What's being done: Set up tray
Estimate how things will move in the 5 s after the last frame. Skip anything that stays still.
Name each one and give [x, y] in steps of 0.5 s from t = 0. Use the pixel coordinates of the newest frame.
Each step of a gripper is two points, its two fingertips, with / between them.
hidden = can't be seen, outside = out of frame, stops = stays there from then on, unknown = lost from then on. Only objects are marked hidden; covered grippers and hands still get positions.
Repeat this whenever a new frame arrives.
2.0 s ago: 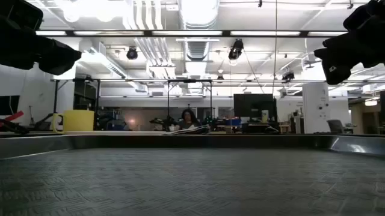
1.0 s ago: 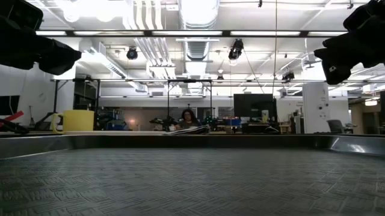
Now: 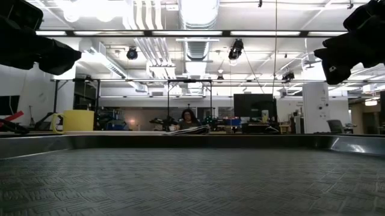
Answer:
robot's left gripper: [75, 58]/[52, 50] [75, 58]/[52, 50] [75, 58]/[52, 50] [75, 58]/[52, 50] [75, 58]/[52, 50] [75, 58]/[52, 50] [75, 54]/[52, 55] [75, 57]/[52, 50] [89, 48]/[75, 41] [106, 55]/[99, 46] [104, 58]/[105, 47]

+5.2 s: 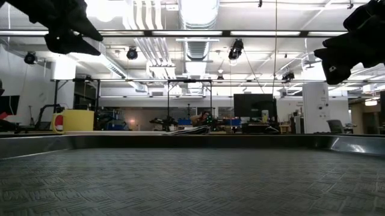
robot's left gripper: [100, 60]/[103, 49] [92, 71]/[100, 65] [90, 90]/[101, 86] [84, 102]/[95, 100] [86, 109]/[97, 107] [87, 111]/[98, 110] [87, 115]/[97, 114] [86, 122]/[96, 121] [87, 122]/[97, 121] [87, 124]/[95, 123] [92, 122]/[92, 122]

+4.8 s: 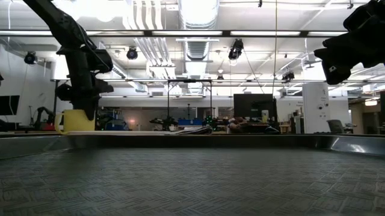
yellow mug: [78, 122] [77, 116] [80, 110] [86, 103] [98, 92] [116, 76] [105, 92] [94, 111] [89, 118] [88, 118] [86, 118]
robot's left gripper: [91, 123]/[91, 123] [93, 114]/[93, 114] [81, 109]/[81, 109] [89, 105]/[89, 105] [101, 76]/[101, 76] [121, 59]/[121, 59] [117, 68]/[117, 68] [98, 105]/[98, 105] [96, 107]/[95, 107] [93, 108]/[93, 108] [91, 108]/[90, 108]

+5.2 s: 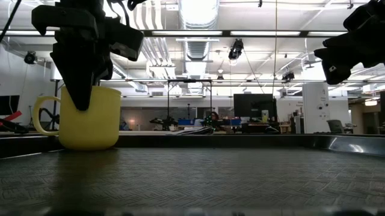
robot's left gripper: [91, 108]/[90, 108] [93, 108]/[92, 107] [95, 107]/[94, 107] [95, 108]/[94, 107] [92, 109]/[86, 102] [99, 103]/[90, 88] [120, 45]/[107, 4] [150, 17]/outside [141, 34]/outside [146, 60]/[136, 34] [160, 54]/[150, 30]

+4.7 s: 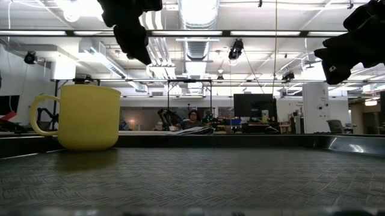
white plate: [123, 135] [123, 135] [123, 135] [123, 135] [123, 135] [123, 135] [123, 135] [123, 135] [123, 135] [127, 130] [144, 117]
robot's left gripper: [151, 57]/[142, 30] [170, 50]/[163, 24] [172, 64]/[168, 45] [170, 81]/[167, 75] [161, 95]/[164, 95] [154, 100]/[162, 102] [144, 118]/[150, 130] [153, 122]/[162, 133] [143, 134]/[153, 144] [148, 137]/[148, 137] [168, 106]/[168, 106]

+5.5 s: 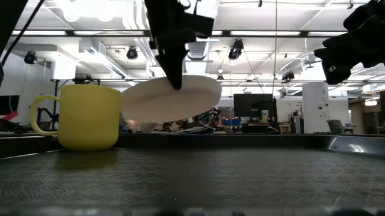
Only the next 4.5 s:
white plate: [170, 100] [193, 86] [217, 70] [221, 56] [211, 42] [157, 68] [103, 80] [82, 80] [79, 84] [81, 88]
robot's left gripper: [180, 84]/[180, 84] [186, 63]/[186, 63] [199, 29]/[199, 29] outside outside [40, 39]/[40, 39] outside outside outside outside

